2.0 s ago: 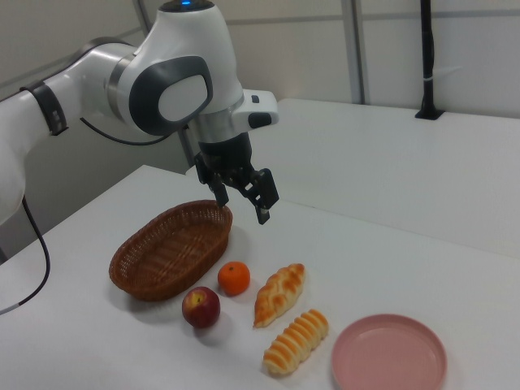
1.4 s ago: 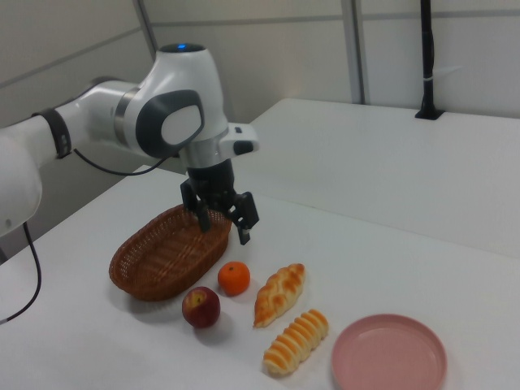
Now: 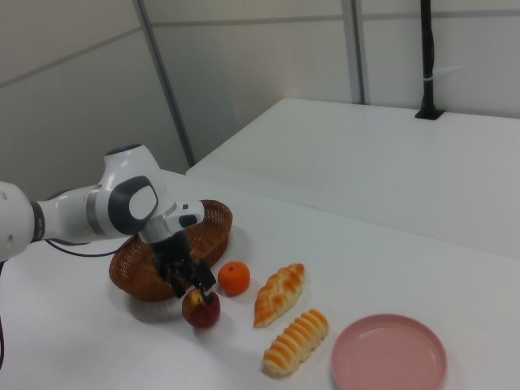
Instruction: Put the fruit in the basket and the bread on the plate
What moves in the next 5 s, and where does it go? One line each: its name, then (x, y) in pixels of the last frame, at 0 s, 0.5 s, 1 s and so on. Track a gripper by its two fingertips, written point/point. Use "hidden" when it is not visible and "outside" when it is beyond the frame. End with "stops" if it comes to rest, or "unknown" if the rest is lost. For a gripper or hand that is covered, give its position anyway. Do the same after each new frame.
red apple: (201, 307) (202, 284) (203, 261) (196, 250) (178, 256) (166, 253) (171, 228) (156, 244) (141, 259) stops
gripper: (211, 303)/(184, 296) (211, 318)/(187, 313) (219, 308)/(196, 303) (196, 241)/(174, 233) (162, 264)/(143, 258) (165, 263)/(143, 257) (195, 261)/(177, 251) (257, 270)/(239, 255) (282, 289)/(253, 279) (287, 304)/(258, 296) (291, 312)/(267, 305)

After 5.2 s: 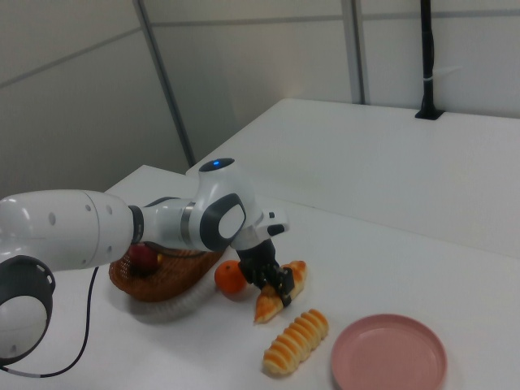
braided bread: (281, 291) (333, 309) (384, 327) (392, 339) (400, 352) (403, 358) stops
gripper: (288, 306)/(272, 300) (311, 276)/(302, 271) (386, 344)/(374, 335) (399, 368)/(377, 356) (415, 355)/(372, 341) (351, 321)/(312, 311) (252, 278)/(221, 270) (238, 283)/(212, 276) (235, 279)/(209, 272) (248, 280)/(223, 275) (248, 281)/(227, 277)

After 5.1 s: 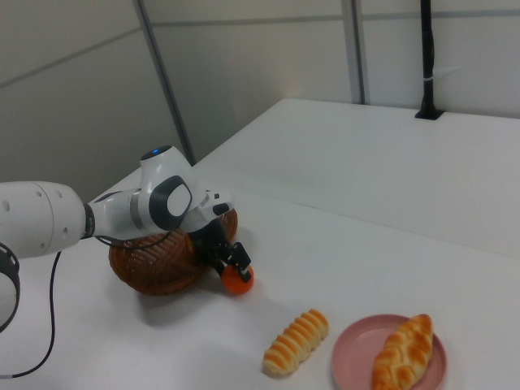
red apple: hidden (177, 235) (173, 234) (168, 234) (163, 233) hidden hidden hidden (163, 233) hidden hidden
orange: (237, 278) (232, 262) (211, 264) (190, 265) (169, 266) (169, 266) (169, 266) hidden hidden hidden (169, 266)
ridged bread roll: (296, 342) (296, 342) (296, 342) (296, 342) (296, 342) (296, 342) (296, 342) (296, 342) (296, 343) (307, 330) (324, 324)
gripper: (248, 281)/(227, 277) (242, 267)/(222, 262) (211, 237)/(190, 232) (175, 250)/(156, 246) (170, 254)/(147, 249) (217, 253)/(195, 245) (284, 300)/(255, 289) (303, 329)/(273, 315) (305, 344)/(276, 330) (310, 346)/(294, 338) (332, 315)/(326, 312)

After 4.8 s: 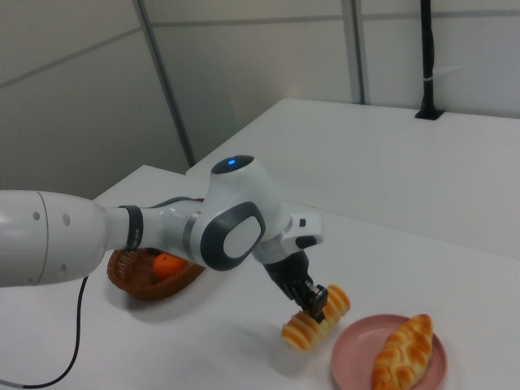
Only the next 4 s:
ridged bread roll: (316, 319) (339, 334) (362, 349) (360, 342) stops
gripper: (320, 322)/(313, 319) (361, 335)/(353, 331) (368, 353)/(357, 348) (379, 348)/(349, 334) (358, 316)/(322, 301) (273, 290)/(240, 278) (244, 271)/(212, 258) (244, 267)/(211, 253) (245, 267)/(211, 253)

